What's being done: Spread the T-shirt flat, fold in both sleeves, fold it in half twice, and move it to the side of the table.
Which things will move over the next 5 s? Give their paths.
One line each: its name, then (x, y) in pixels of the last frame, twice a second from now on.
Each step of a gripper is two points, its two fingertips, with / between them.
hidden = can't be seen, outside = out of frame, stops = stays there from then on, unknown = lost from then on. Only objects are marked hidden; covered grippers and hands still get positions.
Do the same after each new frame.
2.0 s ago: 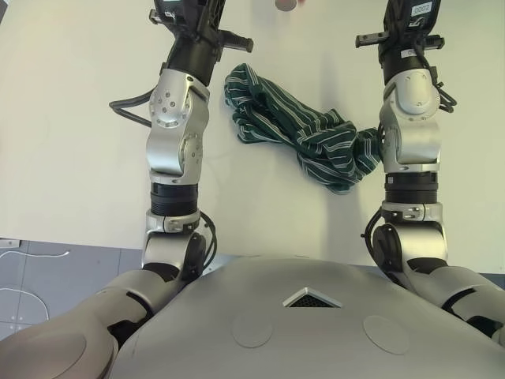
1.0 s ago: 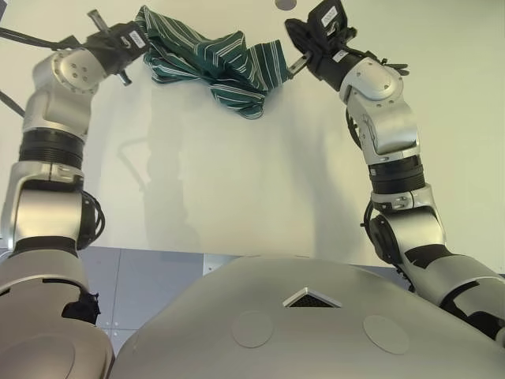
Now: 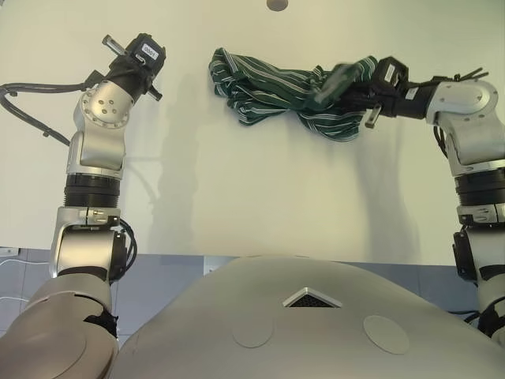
green striped T-shirt: (294, 95) (296, 94) (298, 94) (300, 95) (302, 82) (305, 70) (296, 50) (288, 18) (280, 29) (269, 75) (260, 123)
left gripper: (156, 51)/(162, 55) (170, 53)/(175, 58) (178, 52)/(184, 57) (183, 49)/(189, 54) (207, 37)/(212, 51) (232, 26)/(236, 48) outside outside (181, 39)/(181, 45) (181, 48)/(181, 53) (181, 63)/(180, 68)
right gripper: (335, 94)/(335, 99) (314, 79)/(313, 94) (313, 77)/(312, 92) (324, 85)/(324, 92) outside outside outside outside (359, 55)/(360, 62) (341, 60)/(342, 66) (312, 67)/(312, 73)

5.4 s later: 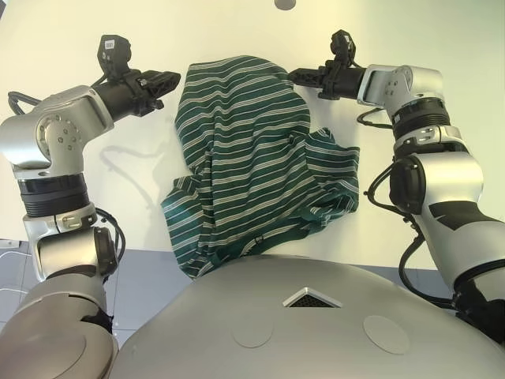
green striped T-shirt: (252, 162) (258, 144) (261, 137) (264, 139) (273, 142) (272, 141) (271, 140) (268, 137) (270, 118) (270, 114) (270, 126)
left gripper: (181, 74)/(179, 79) (188, 92)/(187, 97) (196, 90)/(195, 95) (218, 81)/(219, 87) (278, 89)/(279, 94) (251, 53)/(254, 60) (242, 60)/(243, 66) (225, 51)/(226, 55) (182, 40)/(184, 44) (199, 130)/(200, 135) (187, 147)/(188, 152)
right gripper: (288, 73)/(288, 78) (296, 38)/(296, 44) (291, 54)/(291, 60) (282, 95)/(282, 100) (285, 98)/(285, 103) (286, 97)/(286, 102) (285, 96)/(285, 101) (285, 96)/(285, 101) (298, 55)/(296, 60) (354, 102)/(354, 107) (366, 155)/(366, 161)

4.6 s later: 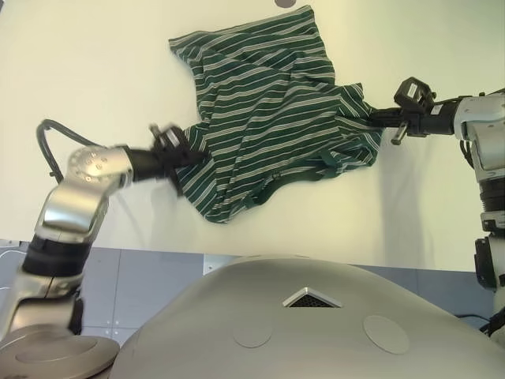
green striped T-shirt: (270, 114) (270, 129) (270, 128) (271, 129) (274, 139) (273, 140) (274, 140) (279, 139) (282, 139) (283, 141) (286, 143)
left gripper: (205, 153)/(206, 158) (182, 145)/(183, 150) (140, 144)/(139, 148) (154, 148)/(154, 152) (161, 149)/(160, 152) (161, 155)/(161, 159) (162, 163)/(162, 166) (207, 162)/(207, 166) (240, 179)/(240, 184) (223, 167)/(223, 172) (215, 162)/(216, 168)
right gripper: (368, 115)/(368, 121) (366, 165)/(366, 171) (335, 124)/(333, 135) (298, 177)/(298, 184) (305, 201)/(305, 209) (312, 161)/(307, 177) (316, 117)/(313, 131) (334, 103)/(327, 117) (380, 138)/(367, 154) (380, 177)/(378, 185) (381, 181)/(381, 188)

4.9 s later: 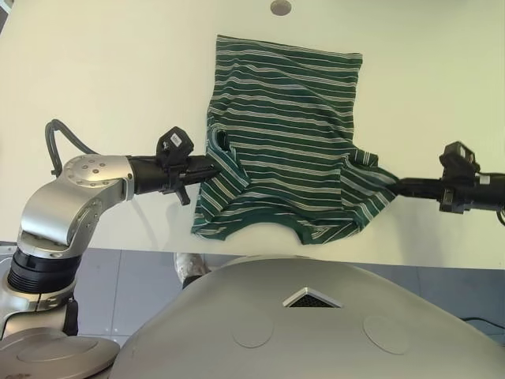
green striped T-shirt: (287, 144) (282, 139) (279, 137) (279, 137) (277, 148) (277, 117) (278, 93) (278, 92) (247, 96) (241, 92) (241, 91)
left gripper: (220, 165)/(220, 170) (197, 148)/(201, 159) (193, 154)/(196, 172) (217, 194)/(212, 220) (214, 216)/(212, 229) (220, 111)/(219, 117) (207, 60)/(207, 65) (246, 109)/(246, 114) (217, 73)/(217, 78) (177, 118)/(179, 135) (207, 133)/(206, 148)
right gripper: (388, 185)/(388, 189) (353, 166)/(351, 182) (331, 167)/(330, 189) (328, 198)/(331, 218) (331, 214)/(333, 224) (340, 116)/(340, 122) (351, 66)/(350, 73) (336, 63)/(335, 69) (299, 143)/(301, 149) (295, 141)/(294, 160) (276, 136)/(280, 150)

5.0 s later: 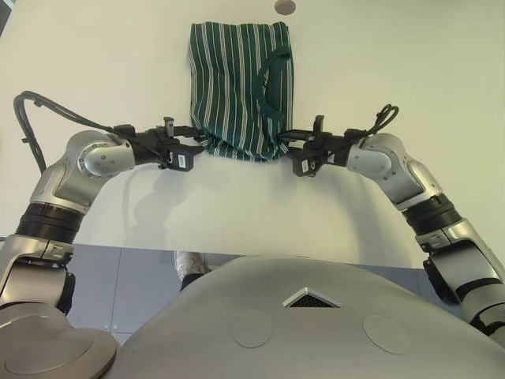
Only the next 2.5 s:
green striped T-shirt: (241, 91) (242, 133) (244, 104) (241, 103) (442, 93) (471, 121)
left gripper: (207, 133)/(206, 148) (212, 189)/(211, 193) (190, 85)/(190, 91) (155, 56)/(154, 64) (144, 85)/(148, 87) (161, 69)/(167, 68)
right gripper: (276, 136)/(280, 150) (305, 175)/(306, 183) (275, 68)/(275, 73) (250, 96)/(249, 99) (435, 104)/(434, 110) (491, 22)/(499, 21)

